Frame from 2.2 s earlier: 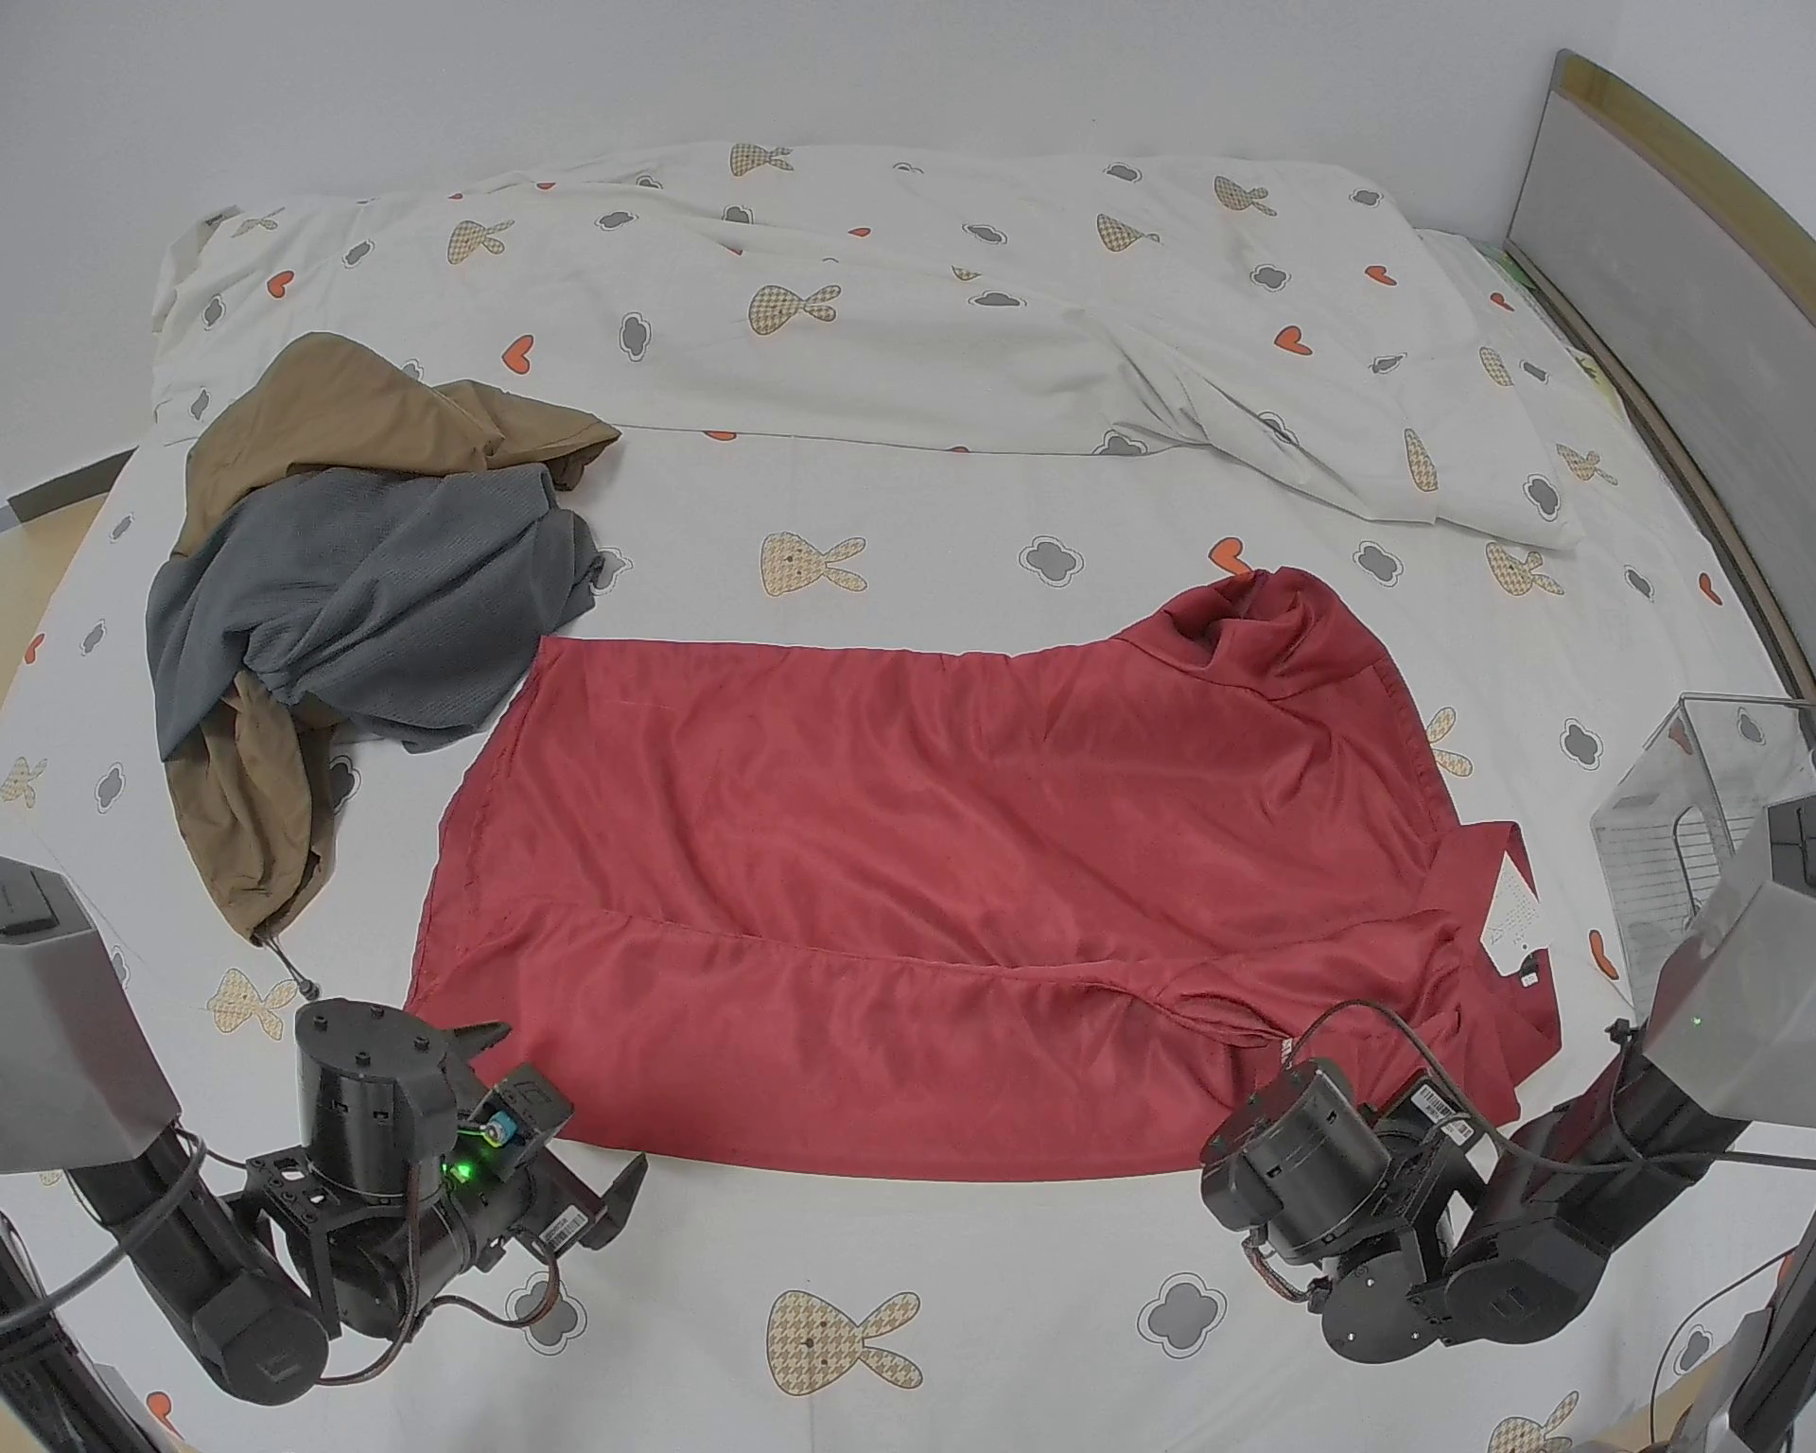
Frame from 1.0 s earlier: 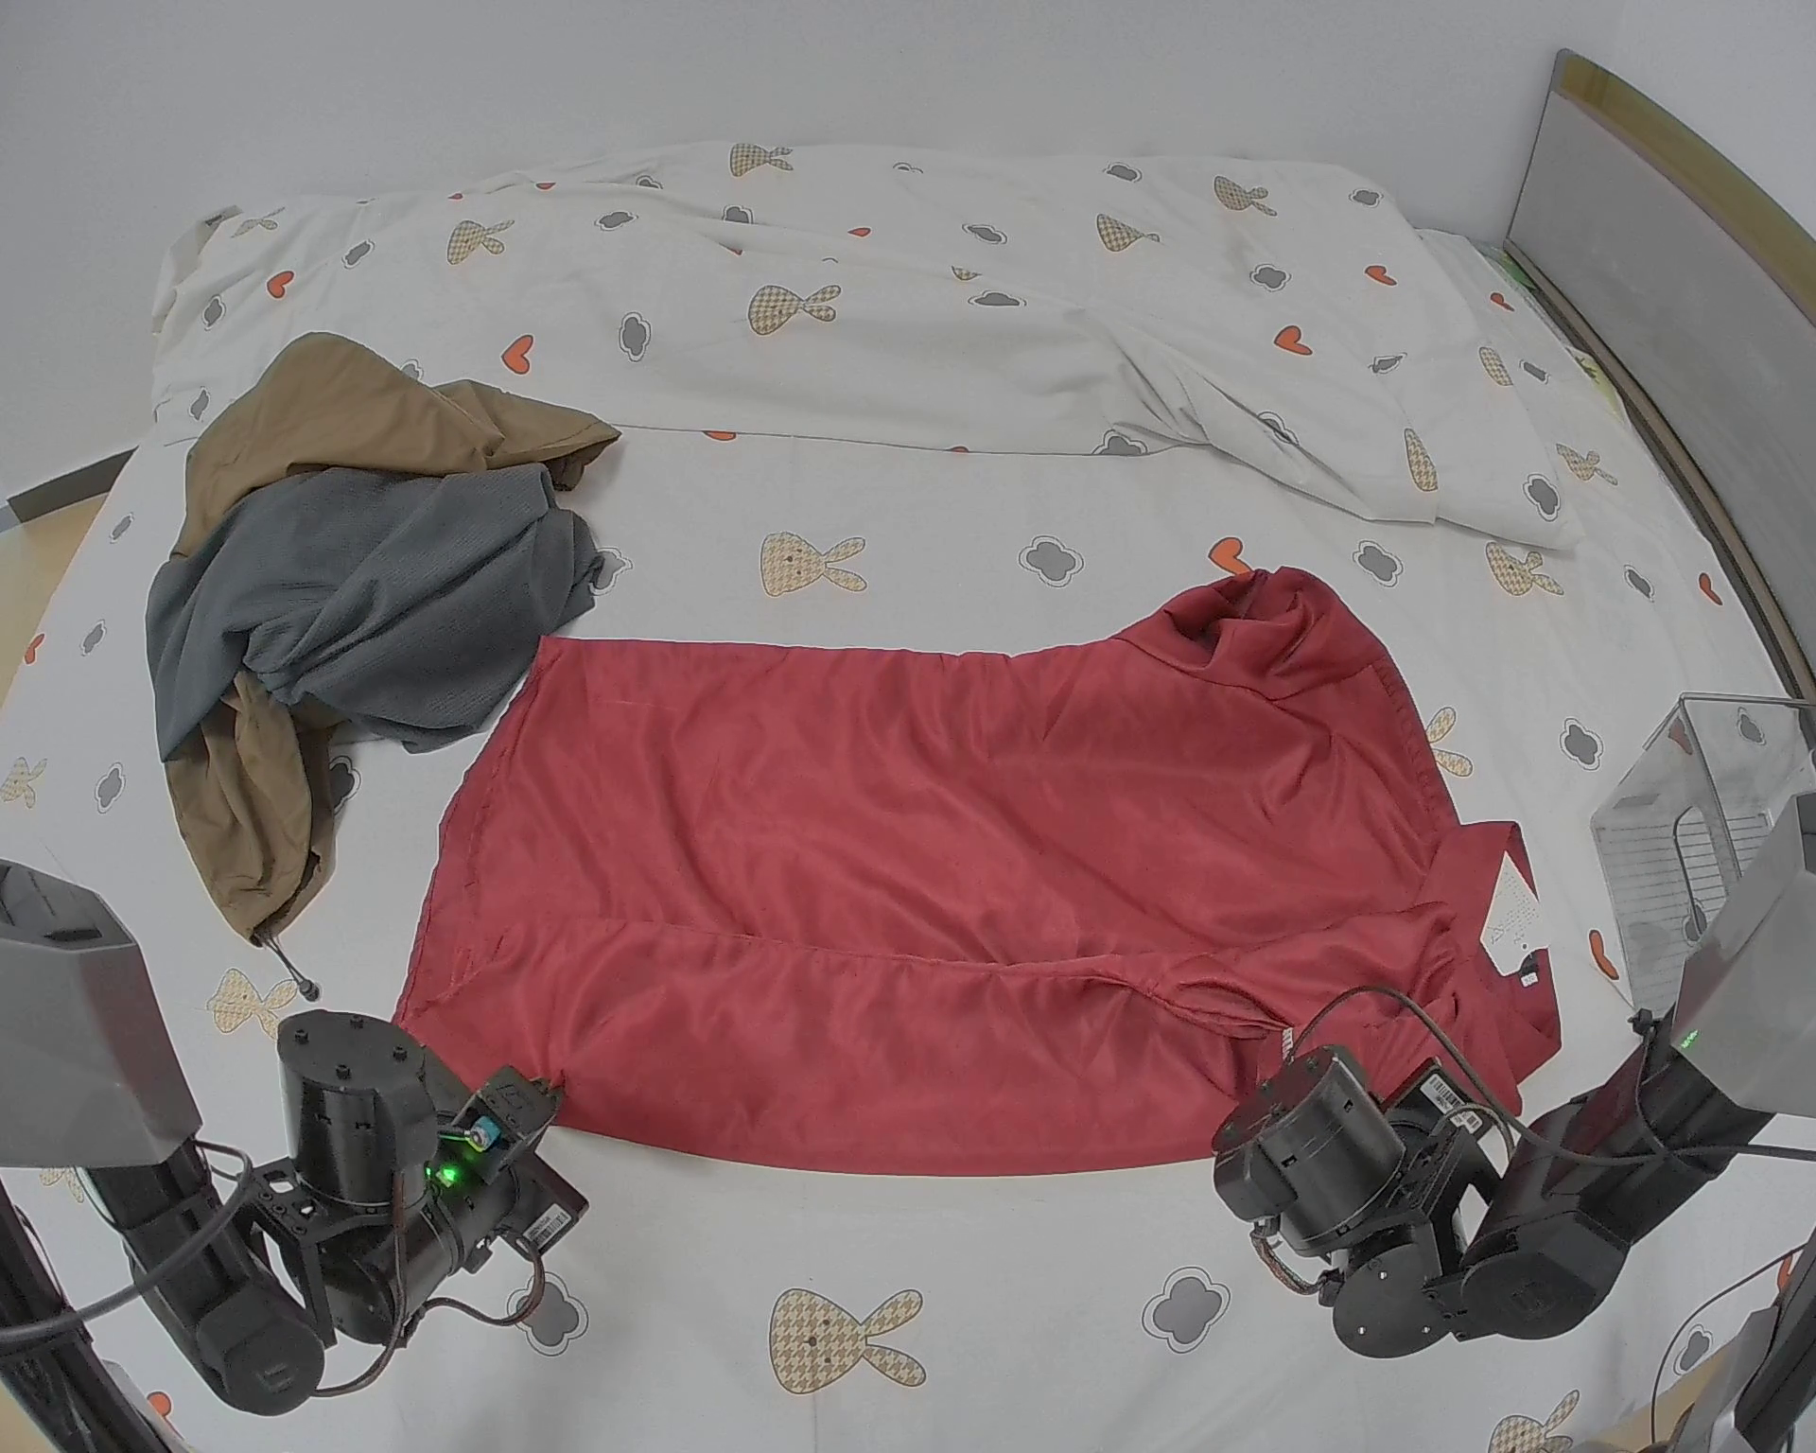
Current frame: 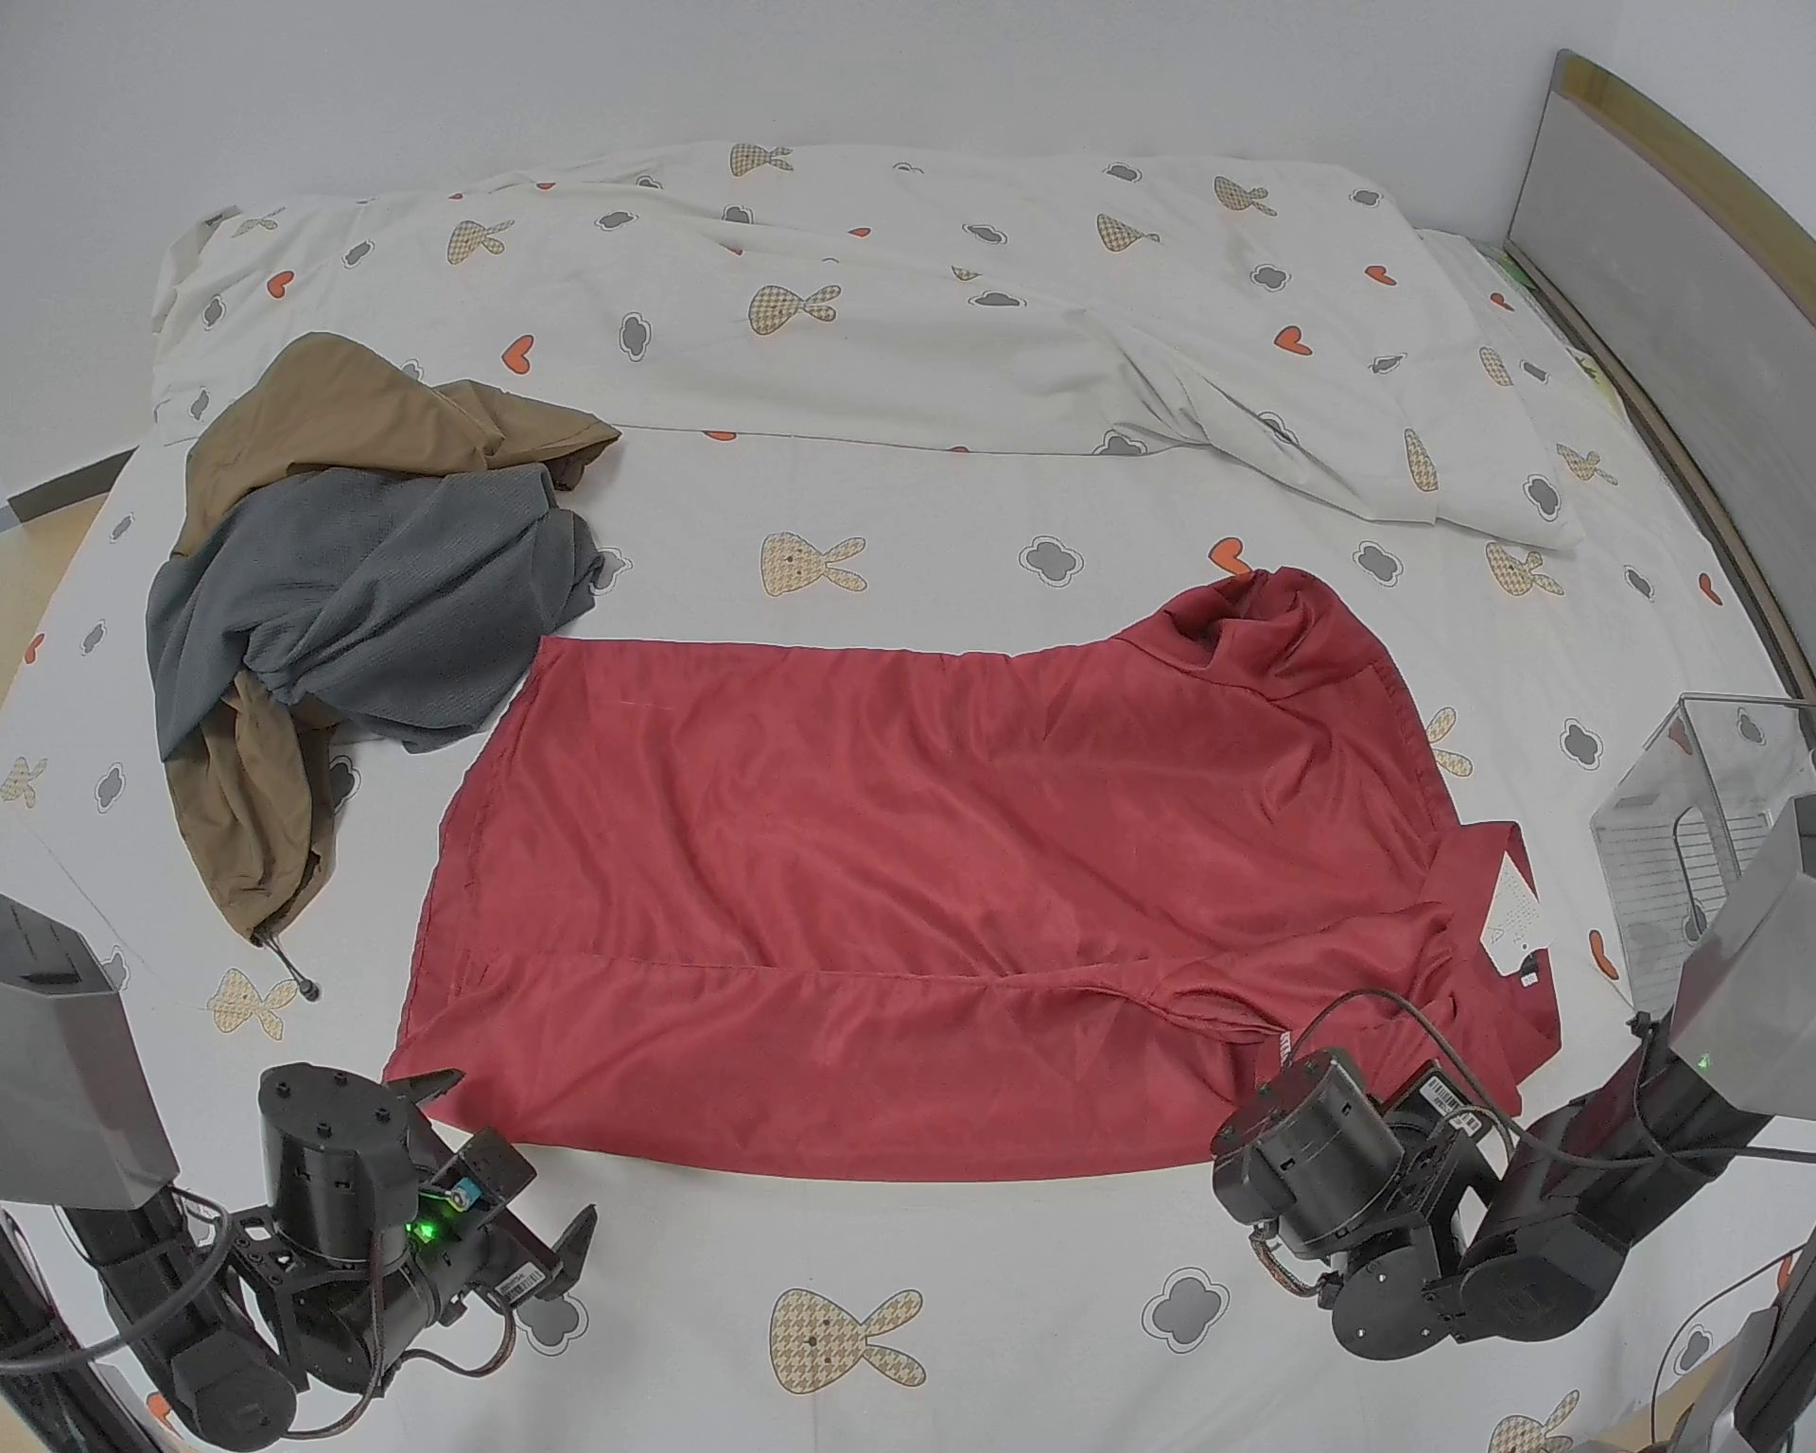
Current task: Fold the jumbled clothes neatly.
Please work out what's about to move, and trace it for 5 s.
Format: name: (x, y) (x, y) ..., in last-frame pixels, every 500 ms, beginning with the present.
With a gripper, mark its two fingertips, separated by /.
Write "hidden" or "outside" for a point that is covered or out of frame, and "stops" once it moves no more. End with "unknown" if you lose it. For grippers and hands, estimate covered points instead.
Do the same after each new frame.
red shirt: (982, 900) (982, 900) (989, 910) (991, 930) (985, 982) (976, 1053) (972, 1068) stops
robot's left gripper: (469, 1072)/(589, 1199) (488, 1043)/(557, 1109) (534, 1116)/(540, 1121) (550, 1166)/(555, 1172) (497, 1202)/(502, 1209) (456, 1286)/(461, 1293) (422, 1249)/(484, 1341) (385, 1161)/(504, 1308) (444, 1091)/(569, 1201) (445, 873)/(485, 843) (428, 741)/(473, 712)
robot's right gripper: (1366, 1103)/(1376, 1094) (1368, 1107)/(1377, 1098) (1373, 1135)/(1382, 1126) (1372, 1147)/(1382, 1137) (1391, 1237)/(1399, 1226) (1384, 1292)/(1391, 1280) (1343, 1344)/(1405, 1250) (1322, 1320)/(1450, 1177) (1307, 1217)/(1425, 1102) (1401, 749)/(1463, 793) (1239, 672)/(1334, 694)

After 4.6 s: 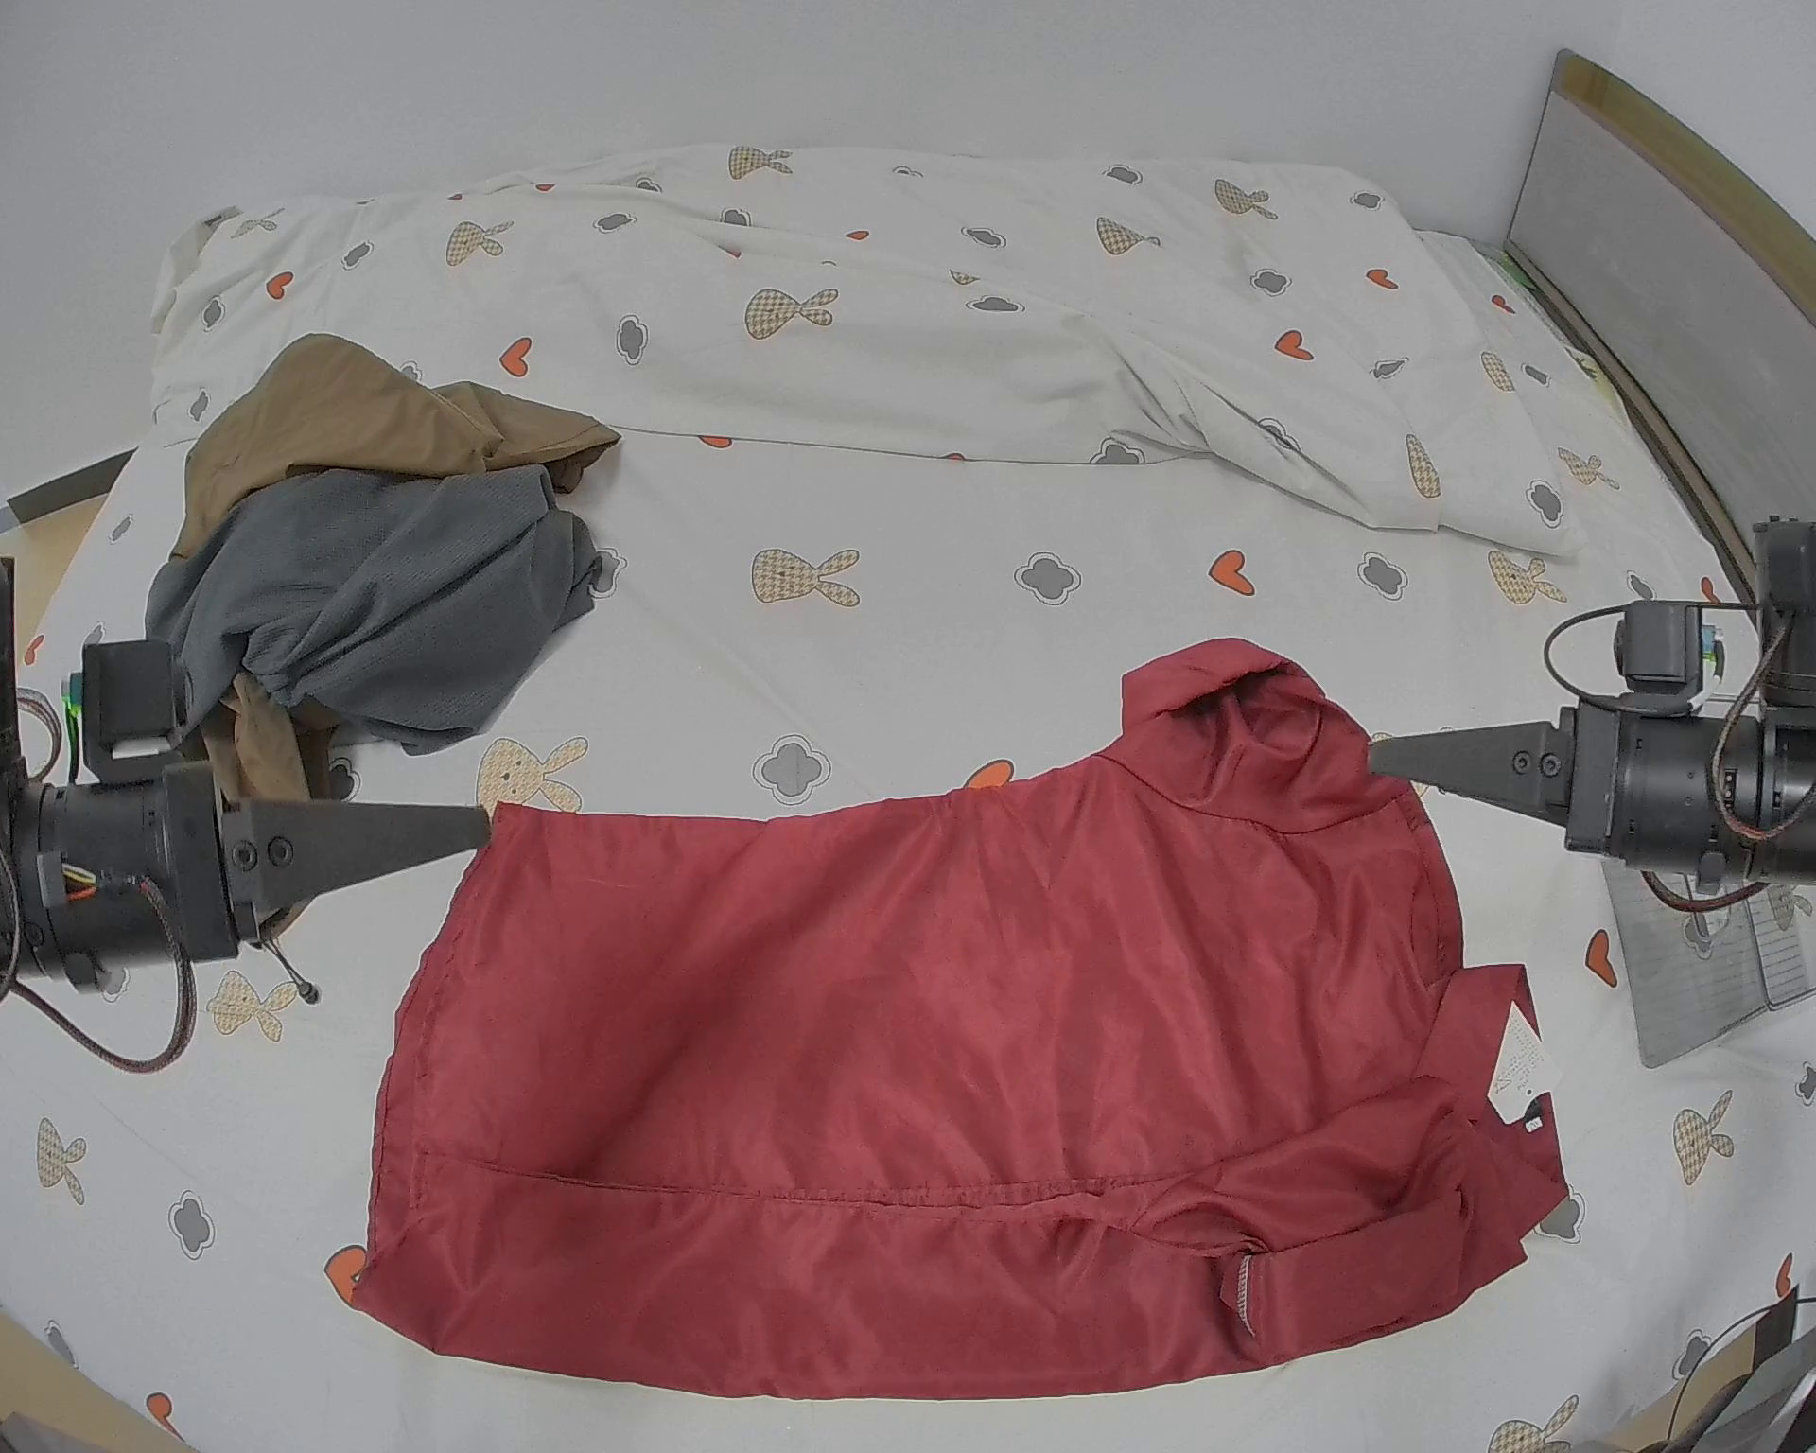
robot's left gripper: (428, 827)/(478, 813) (423, 729)/(462, 690) (433, 744)/(465, 701) (447, 755)/(480, 714) (447, 753)/(478, 712) (444, 749)/(474, 709) (458, 760)/(489, 725) (463, 767)/(494, 736) (472, 777)/(505, 748) stops
robot's right gripper: (1380, 750)/(1446, 779) (1210, 625)/(1309, 652) (1160, 629)/(1263, 661) (1180, 735)/(1292, 776) (1203, 777)/(1317, 807) (1193, 658)/(1299, 682) (1195, 687)/(1282, 684) (1217, 667)/(1294, 669) (1214, 780)/(1267, 798) (1224, 729)/(1274, 749) (1209, 712)/(1258, 730)

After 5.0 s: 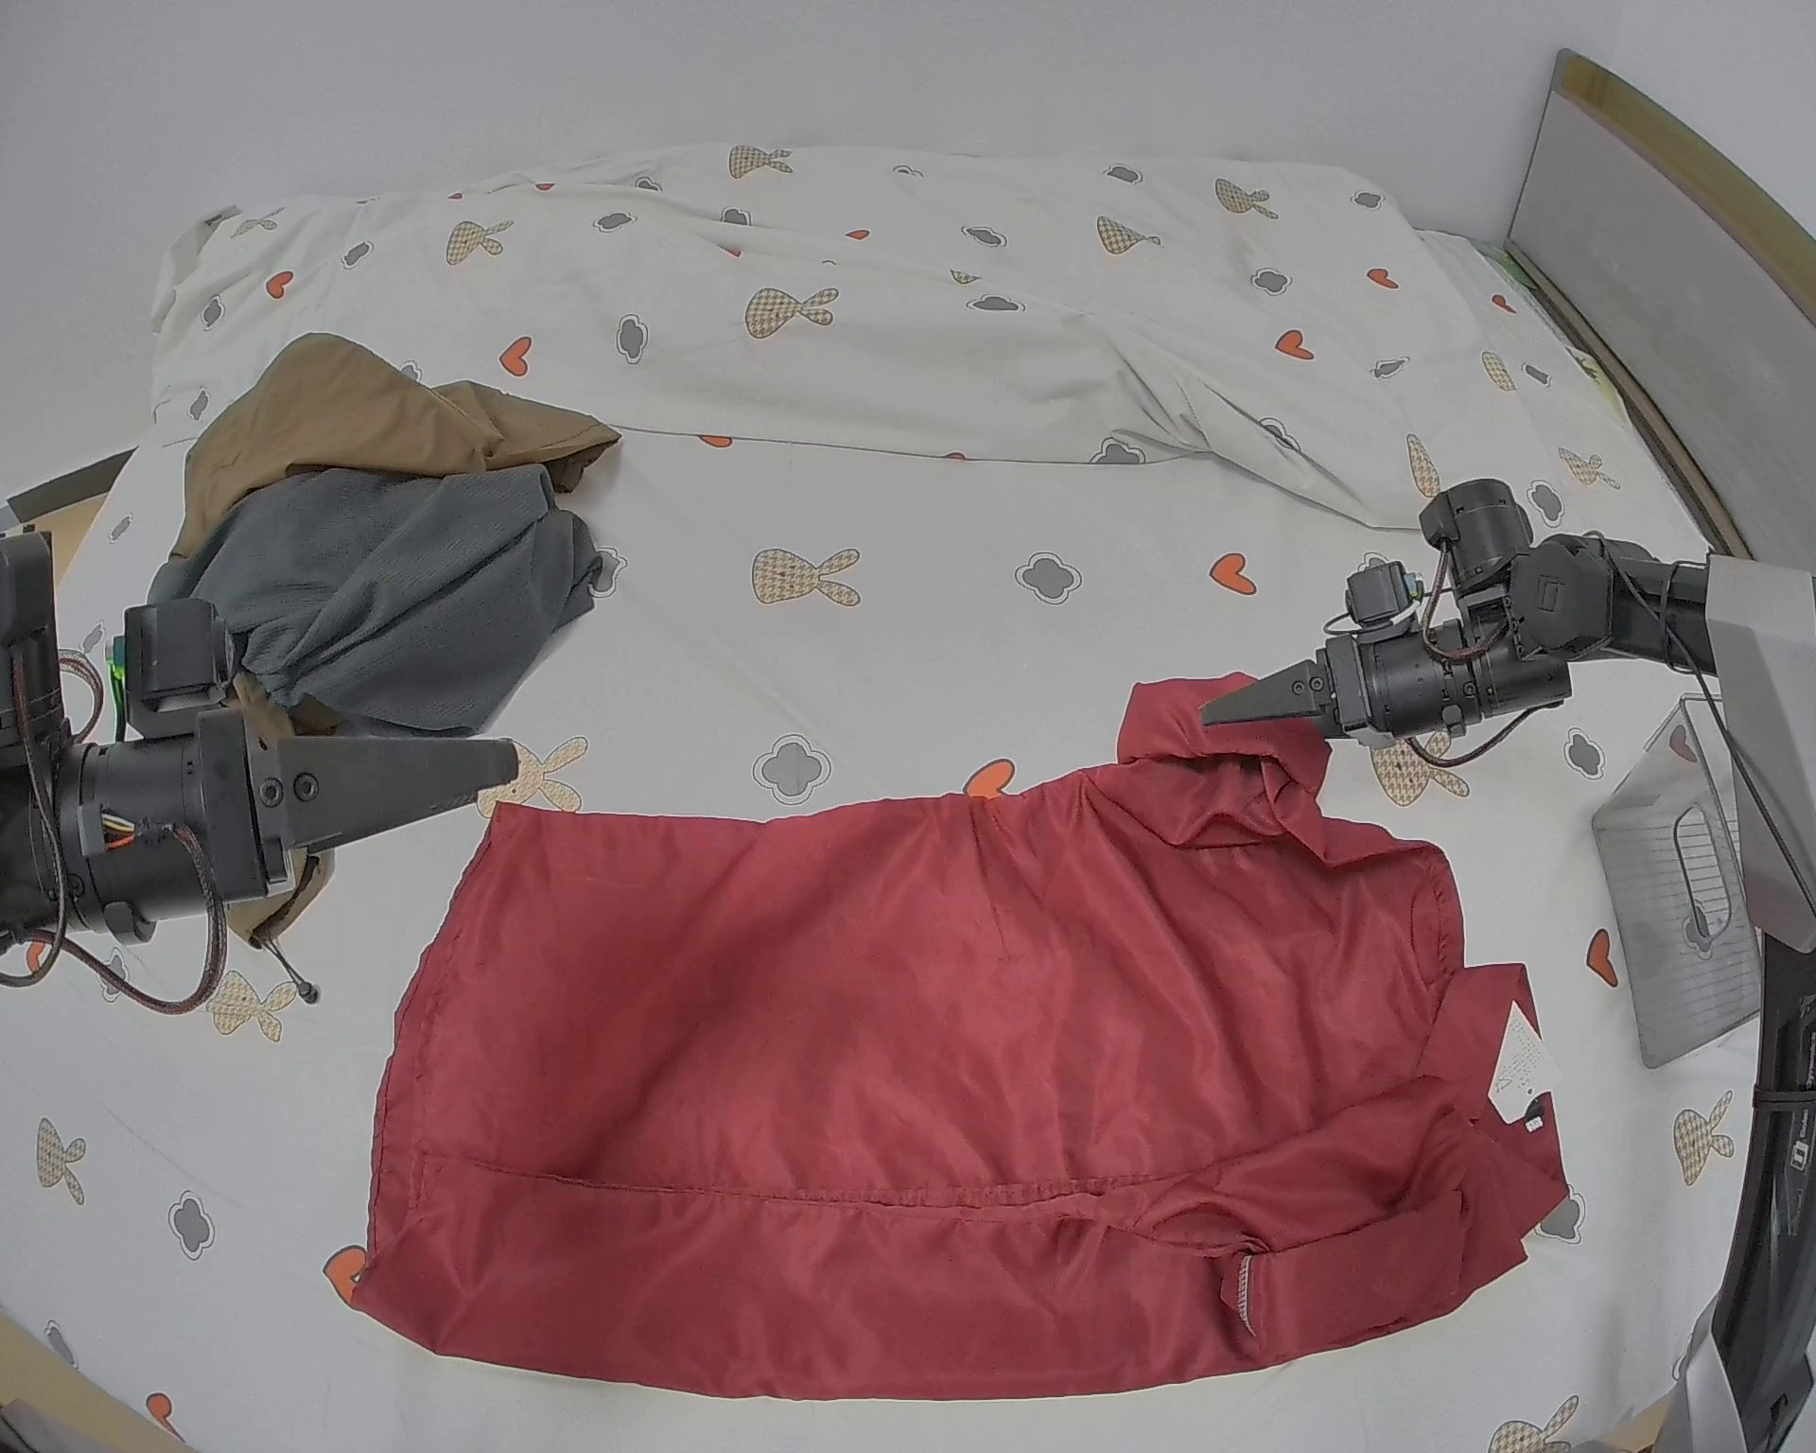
robot's right gripper: (1209, 712)/(1258, 730) (1194, 698)/(1244, 714) (1221, 694)/(1225, 694) (1217, 660)/(1221, 660) (1186, 691)/(1254, 694) (1194, 661)/(1263, 663) (1201, 744)/(1270, 749) (1238, 652)/(1282, 675) (1267, 658)/(1310, 682) (1243, 743)/(1289, 772) (1231, 741)/(1275, 779)

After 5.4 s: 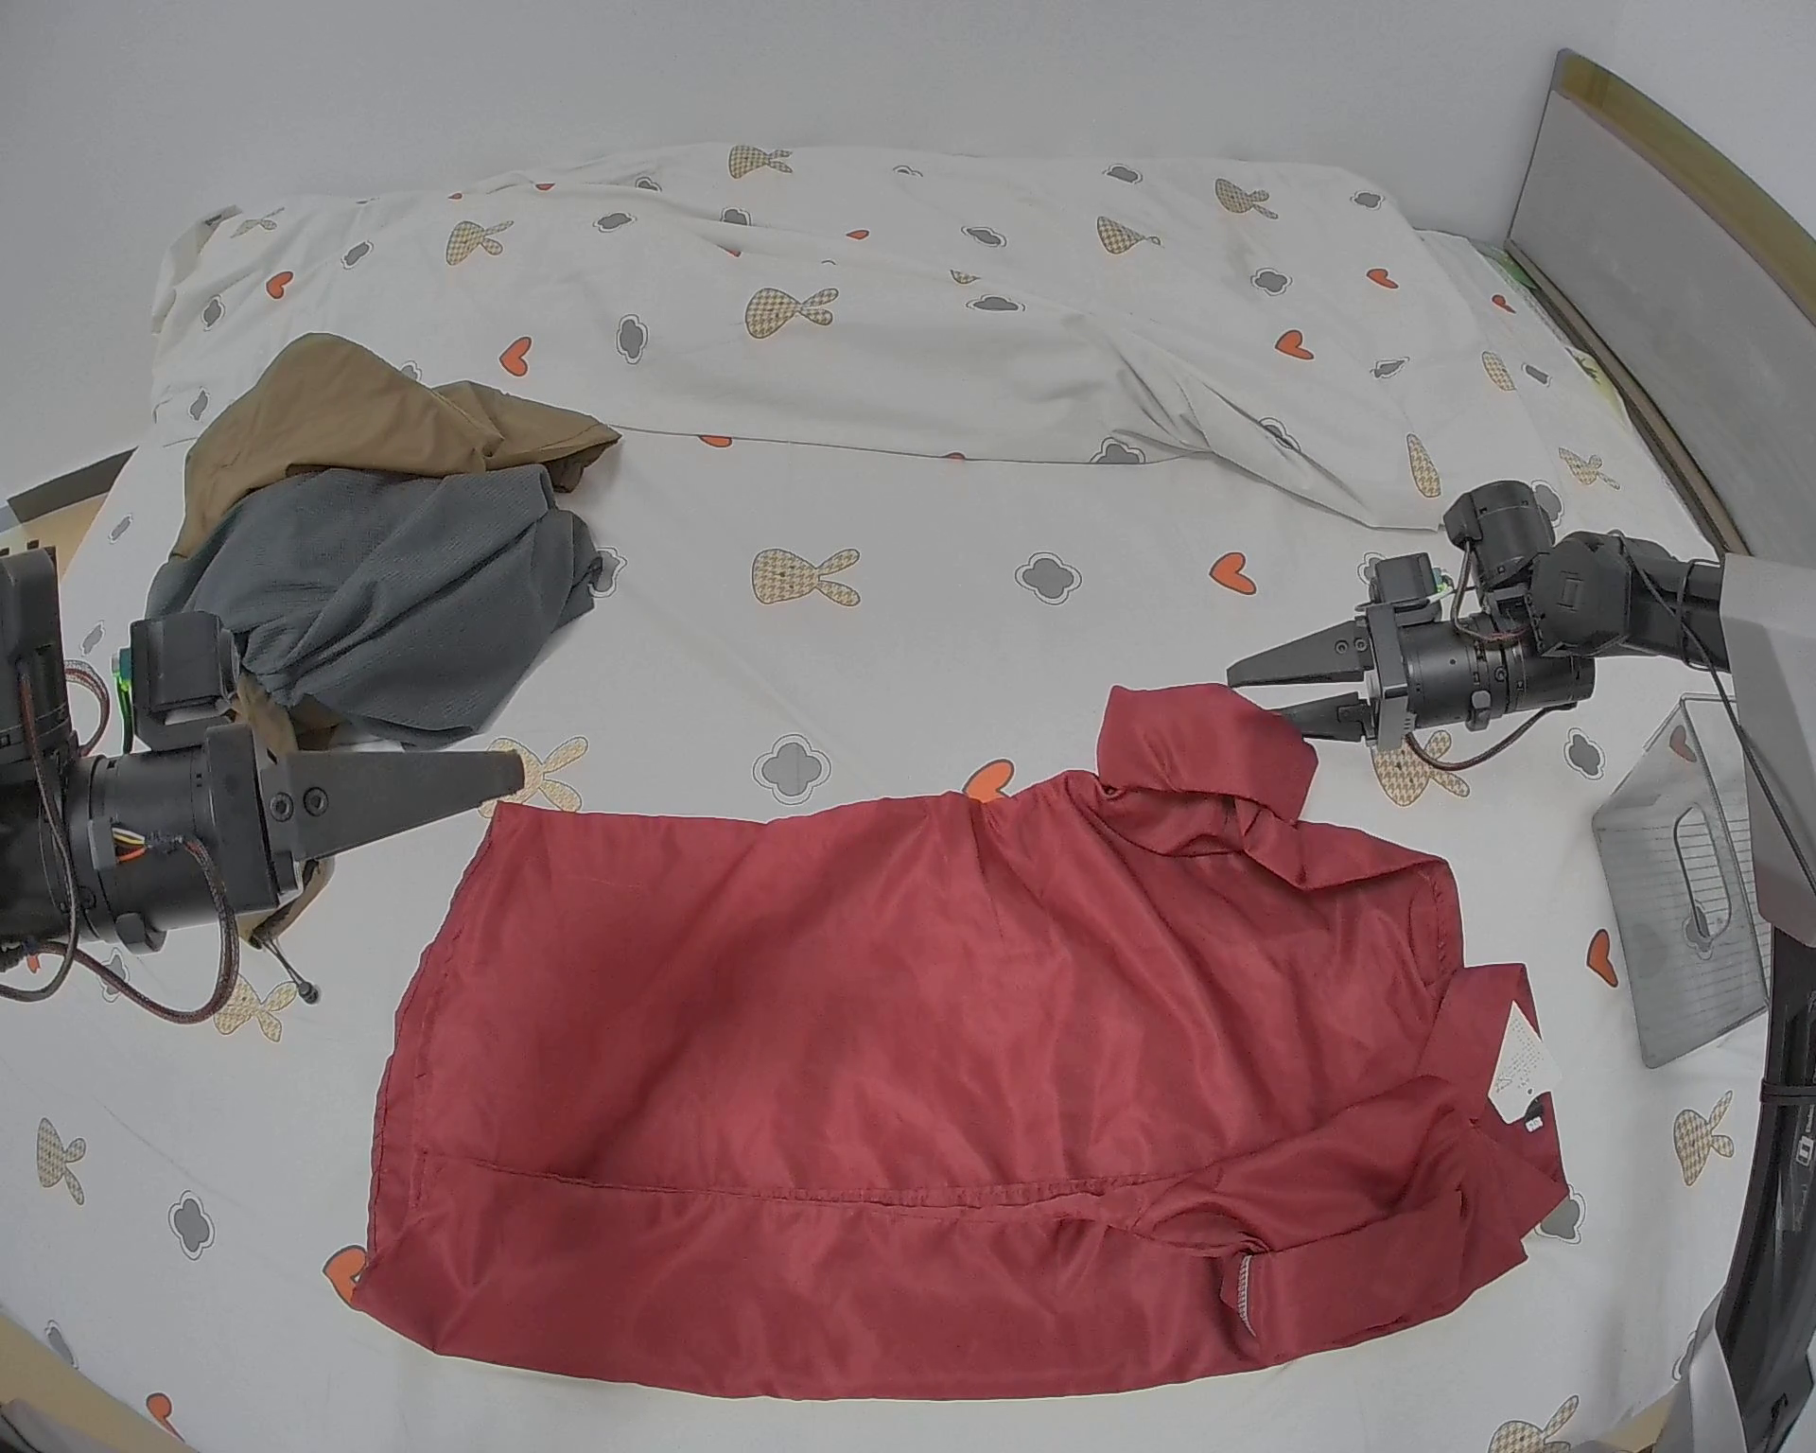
robot's left gripper: (478, 782)/(511, 760) (478, 782)/(510, 761) (477, 782)/(509, 760) (477, 781)/(509, 760) (484, 778)/(533, 800) (448, 771)/(553, 851) (518, 742)/(607, 824) (560, 787)/(642, 862) (556, 811)/(637, 883) (587, 831)/(591, 835) (562, 843)/(566, 847)
robot's right gripper: (1234, 673)/(1255, 724) (1179, 710)/(1202, 743) (1163, 715)/(1218, 729) (1172, 789)/(1205, 788) (1187, 772)/(1193, 772) (1169, 753)/(1175, 752) (1187, 779)/(1193, 777) (1193, 780)/(1199, 778) (1188, 782)/(1194, 780) (1192, 788)/(1198, 786) (1252, 798)/(1258, 796)

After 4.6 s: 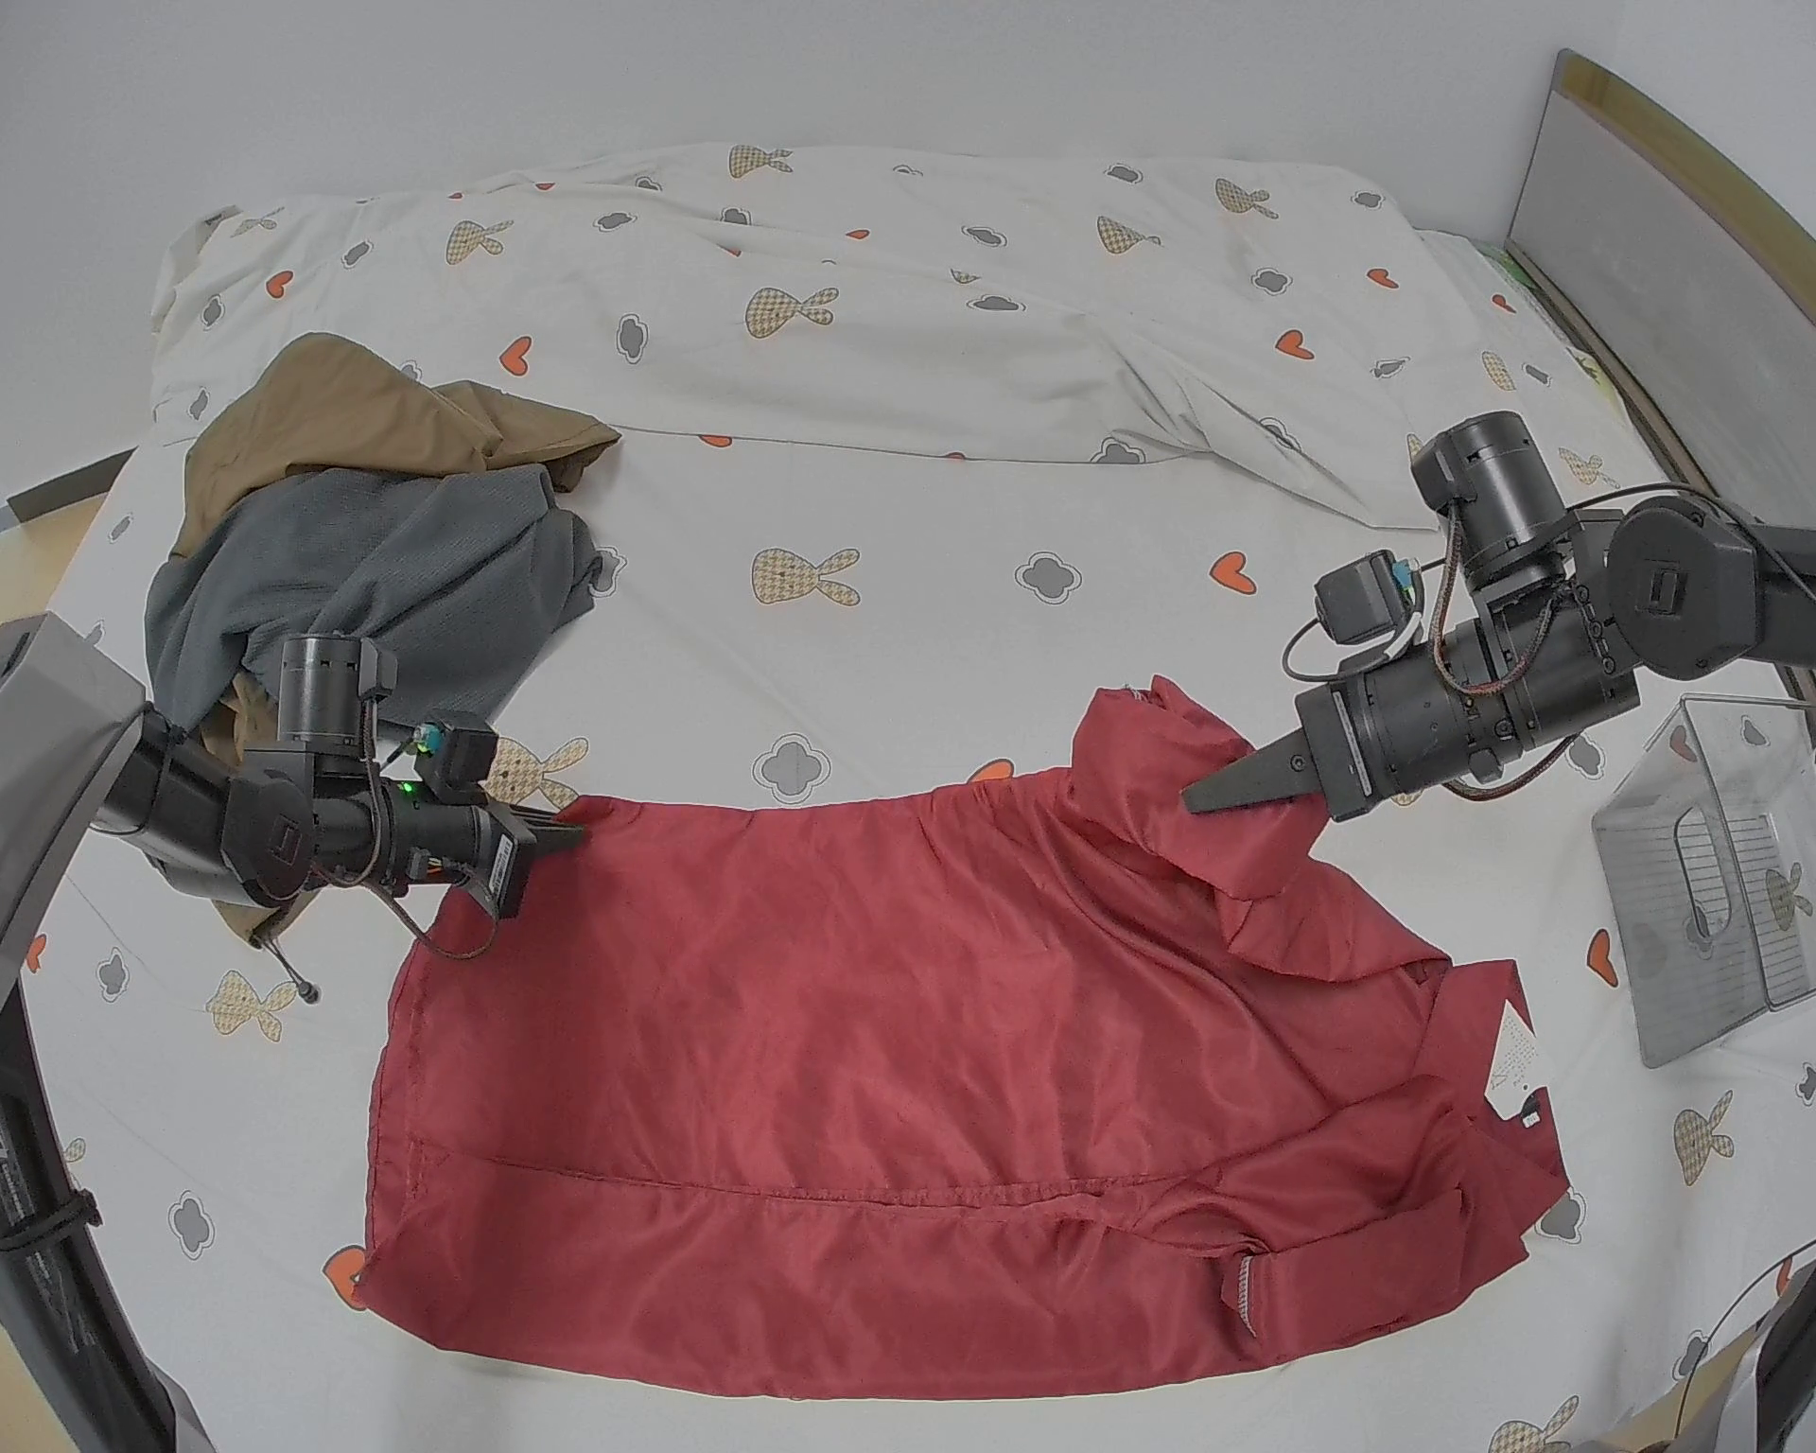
red shirt: (956, 1078) (962, 1087) (965, 1141) (959, 1178) stops
robot's left gripper: (583, 824)/(587, 828) (554, 855)/(559, 859) (520, 945)/(525, 951) (515, 1056)/(520, 1062) (487, 1050)/(562, 1140) (492, 972)/(591, 1080) (573, 1073)/(662, 1151) (526, 1093)/(612, 1138) (525, 1079)/(610, 1119) (511, 1012)/(597, 1041) (566, 950)/(628, 949)
robot's right gripper: (1195, 790)/(1201, 788) (1277, 815)/(1283, 812) (1357, 959)/(1362, 954) (1363, 1086)/(1367, 1080) (1362, 1118)/(1367, 1111) (1354, 1154)/(1359, 1147) (1345, 1173)/(1349, 1167) (1328, 1192)/(1333, 1186) (1266, 1139)/(1314, 1105) (1402, 1033)/(1468, 1016) (1412, 1034)/(1455, 1040)

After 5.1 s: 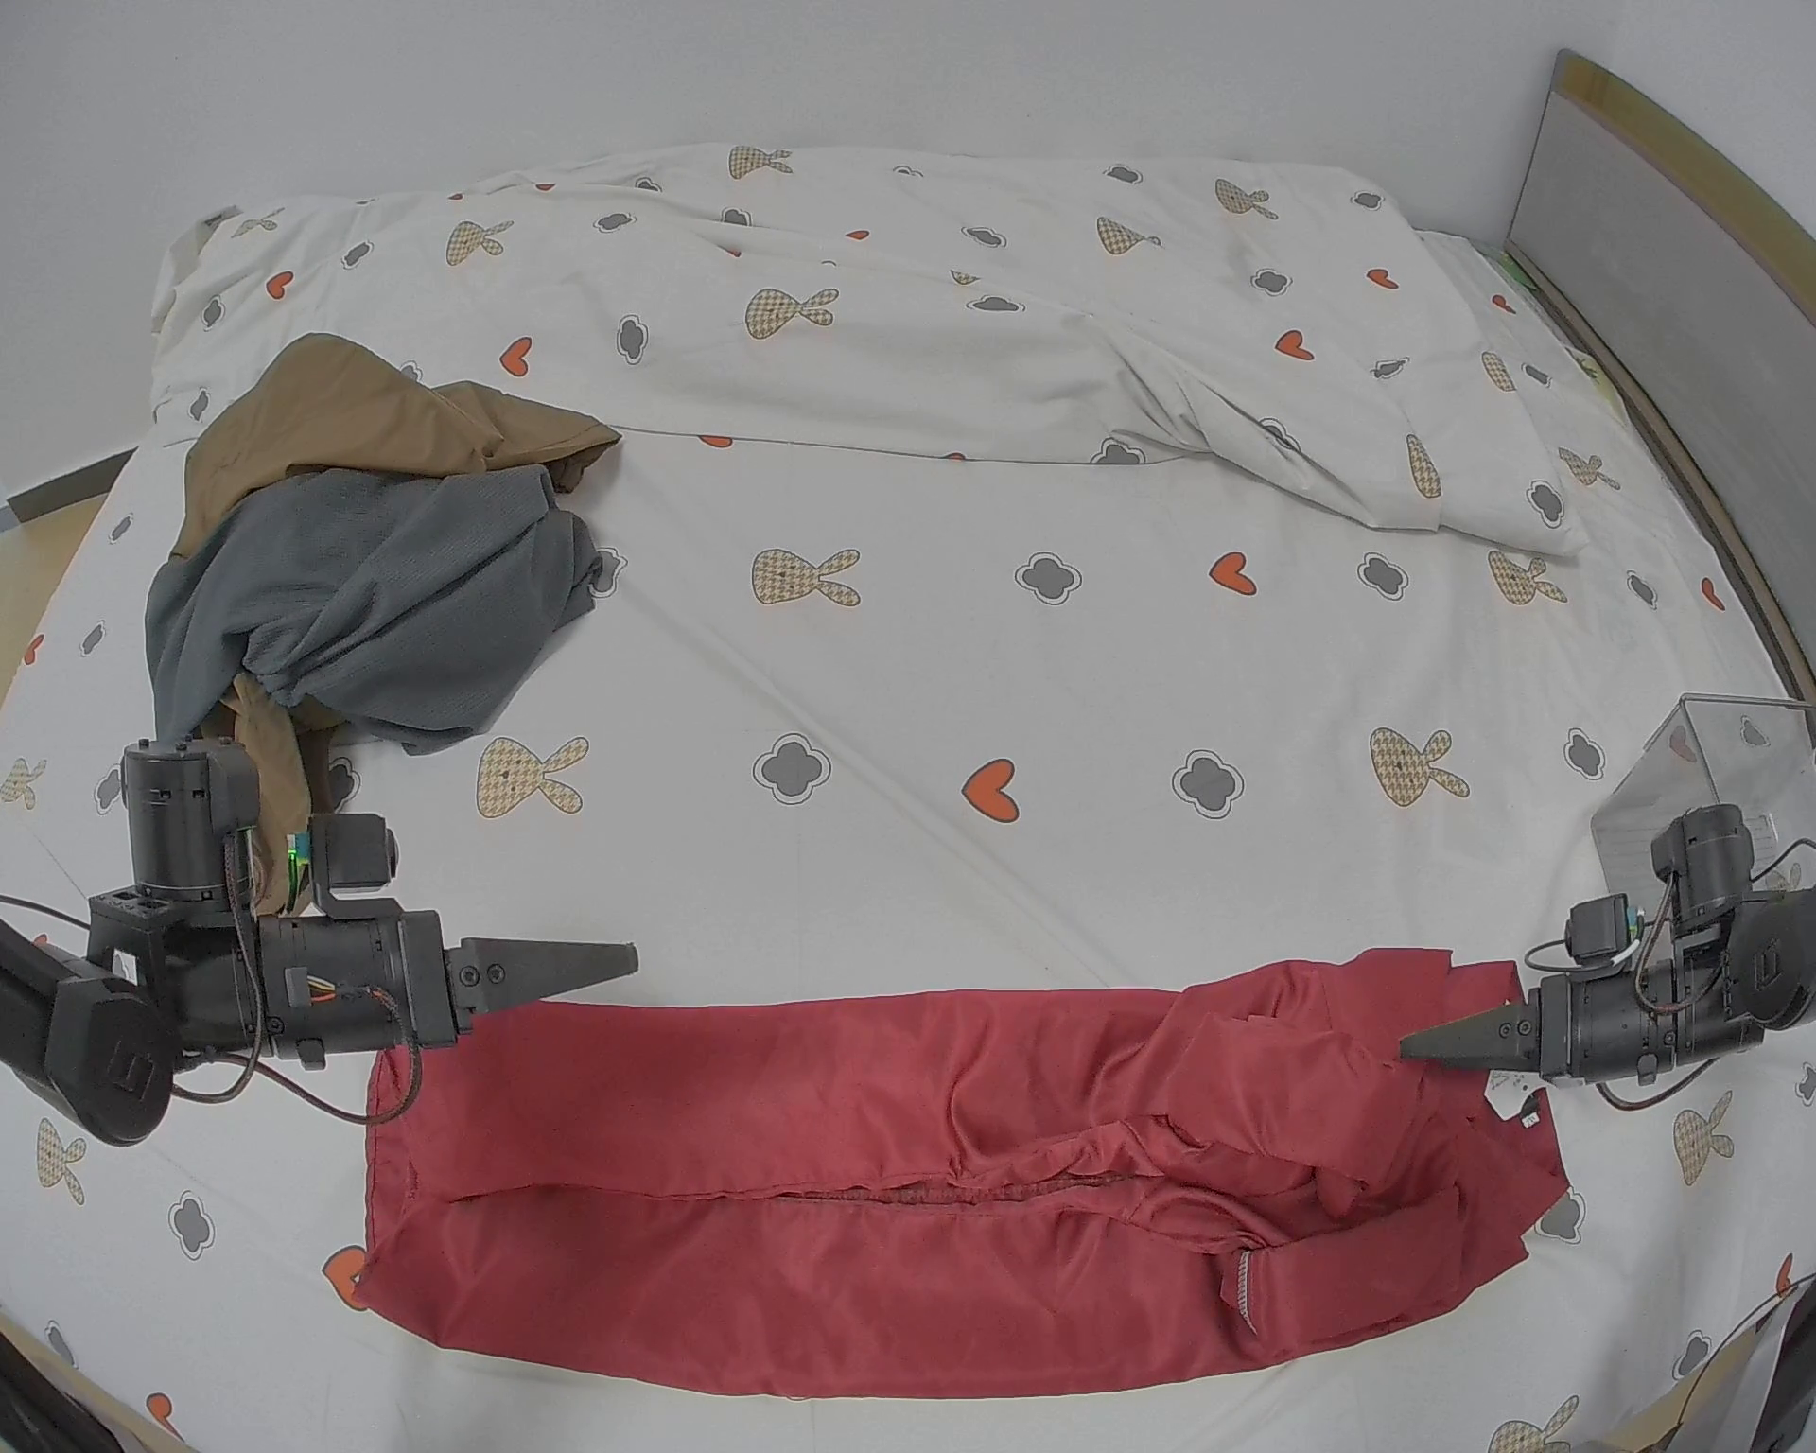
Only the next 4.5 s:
robot's left gripper: (572, 954)/(631, 950) (601, 993)/(662, 995) (595, 1019)/(656, 1012) (588, 1029)/(655, 1017) (569, 1016)/(634, 1001) (561, 1007)/(627, 992) (511, 914)/(571, 886) (553, 1010)/(613, 985) (475, 1063)/(533, 1030) (381, 1044)/(434, 1002)
robot's right gripper: (1408, 1043)/(1450, 1056) (1407, 979)/(1445, 1016) (1382, 943)/(1418, 988) (1406, 968)/(1408, 971) (1455, 916)/(1457, 919) (1448, 919)/(1467, 956) (1523, 917)/(1542, 973) (1382, 1122)/(1403, 1138) (1447, 1116)/(1455, 1131) (1489, 1074)/(1482, 1092)

